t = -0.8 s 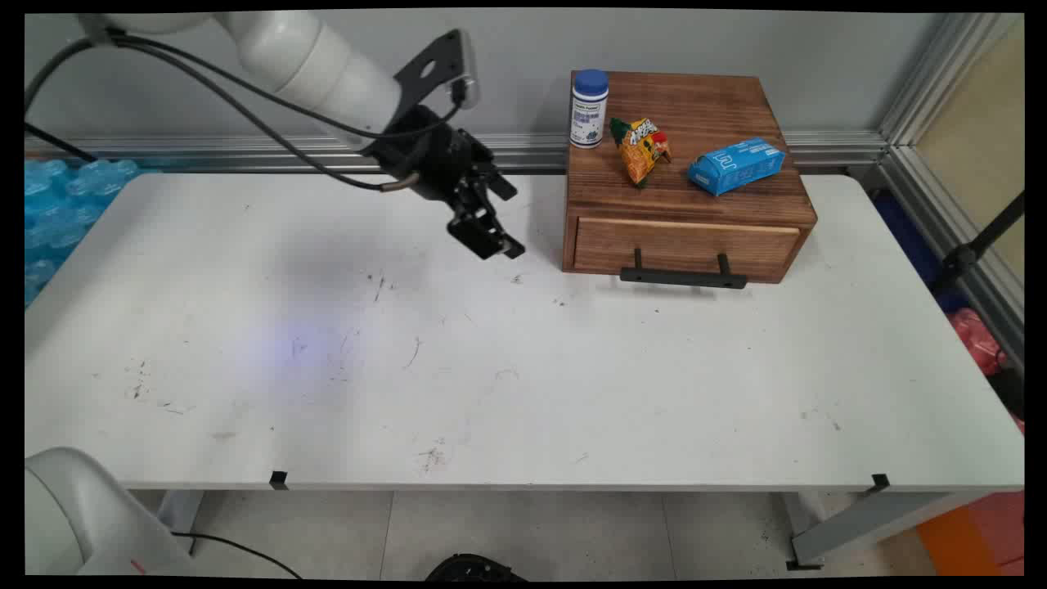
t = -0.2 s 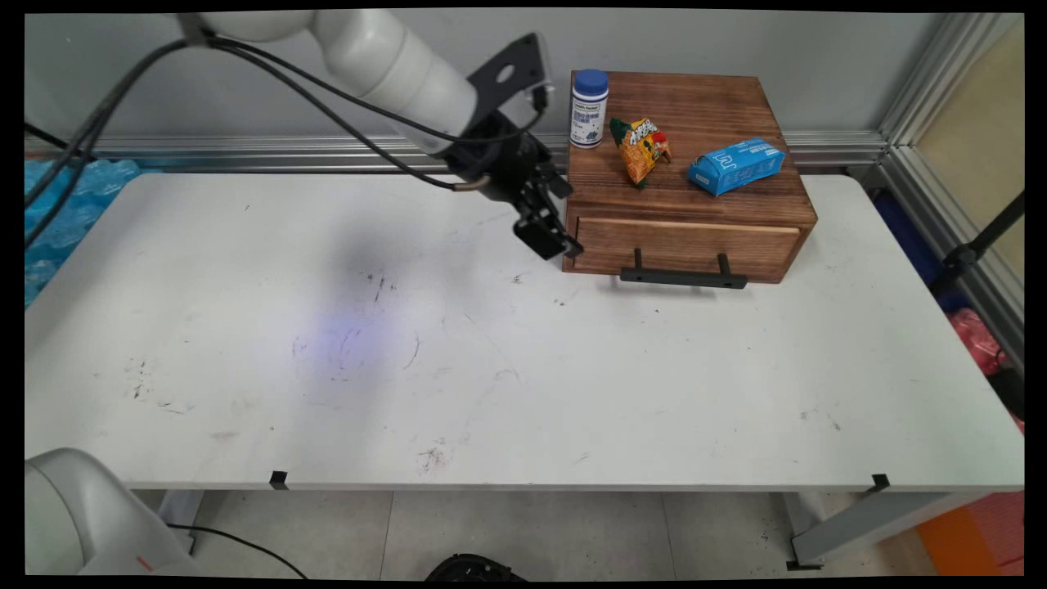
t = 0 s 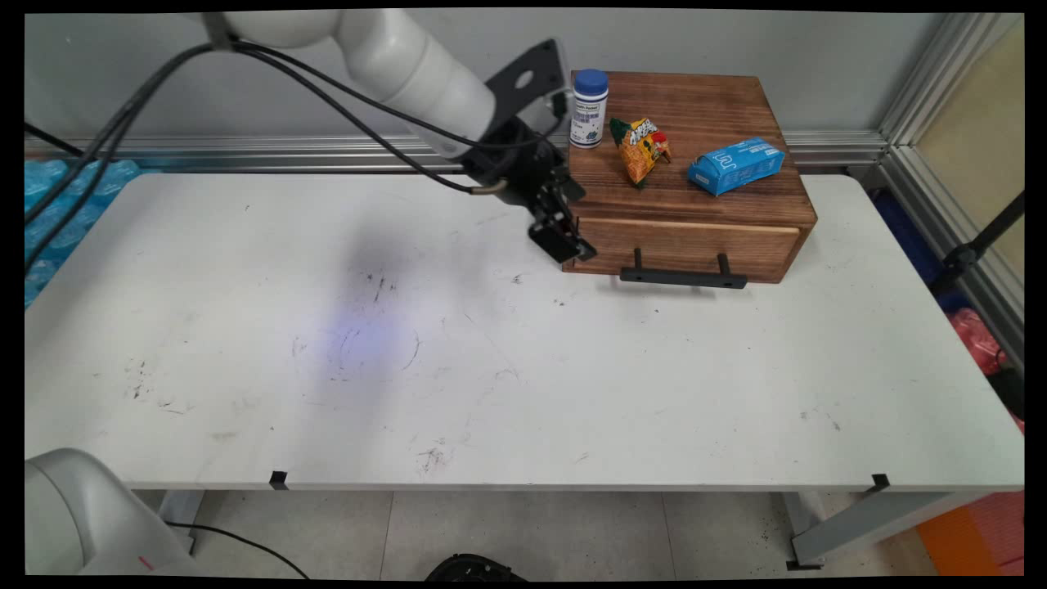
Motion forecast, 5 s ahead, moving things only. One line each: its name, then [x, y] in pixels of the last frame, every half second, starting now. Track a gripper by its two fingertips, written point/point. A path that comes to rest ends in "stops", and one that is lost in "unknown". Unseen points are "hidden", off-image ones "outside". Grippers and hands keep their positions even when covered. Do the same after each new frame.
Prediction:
wooden drawer with black handle: [674, 177] [674, 177] [674, 177] [674, 177] [674, 177] [674, 177] [675, 182] [677, 192] [679, 205] [682, 218] [684, 232]
black robot gripper: [591, 255]/[579, 195] [625, 266]/[612, 206] [658, 285]/[644, 225] [672, 307]/[658, 246] [679, 321]/[667, 260] [684, 331]/[672, 270] [688, 341]/[676, 280] [693, 358]/[681, 294] [694, 377]/[682, 312] [694, 398]/[682, 330] [694, 420]/[683, 349]

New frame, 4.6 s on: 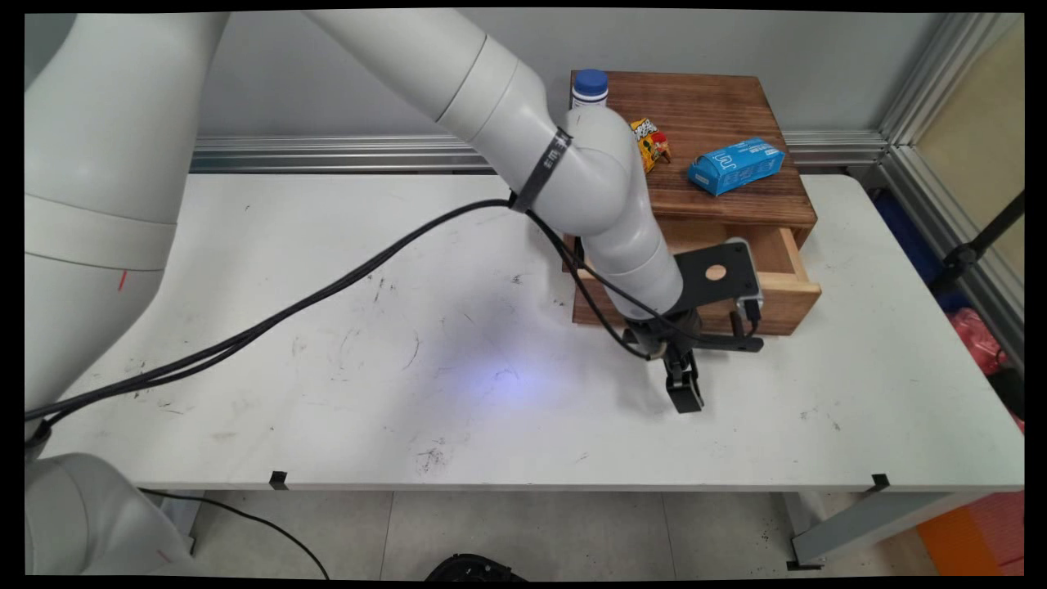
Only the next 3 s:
wooden drawer with black handle: [682, 221] [685, 235] [687, 249] [689, 263] [691, 278] [695, 292] [696, 304]
black robot gripper: [694, 402]/[682, 334] [694, 425]/[683, 352] [695, 447]/[683, 371] [696, 469]/[684, 390] [699, 490]/[686, 408] [701, 512]/[688, 426] [701, 532]/[687, 443]

